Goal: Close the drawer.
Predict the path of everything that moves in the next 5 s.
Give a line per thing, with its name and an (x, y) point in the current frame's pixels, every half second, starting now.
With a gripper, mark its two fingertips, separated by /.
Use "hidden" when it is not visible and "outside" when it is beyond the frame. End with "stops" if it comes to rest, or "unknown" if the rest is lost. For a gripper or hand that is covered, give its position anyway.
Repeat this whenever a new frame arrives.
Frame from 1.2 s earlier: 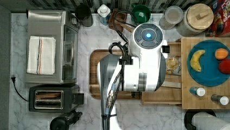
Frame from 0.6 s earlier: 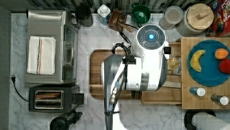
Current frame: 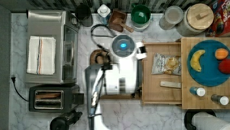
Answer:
wooden drawer with black handle: (161, 73) (161, 73) (161, 73) (161, 73) (162, 73) (164, 73) (172, 73) (180, 73) (186, 73) (192, 73) (195, 73)
small bag of chips: (167, 65) (167, 65) (167, 65) (167, 65) (168, 65) (170, 65) (178, 65) (185, 65) hidden hidden hidden
pale rectangular bar: (171, 84) (171, 84) (171, 84) (171, 84) (172, 84) (174, 84) (182, 84) (189, 84) hidden hidden hidden
gripper: (129, 67)/(116, 60) (107, 70)/(98, 69) (106, 71)/(104, 71) (118, 73)/(115, 72) (133, 71)/(130, 71) (136, 71)/(133, 71) (140, 70)/(138, 71) (155, 71)/(152, 71) (170, 70)/(167, 71) stops

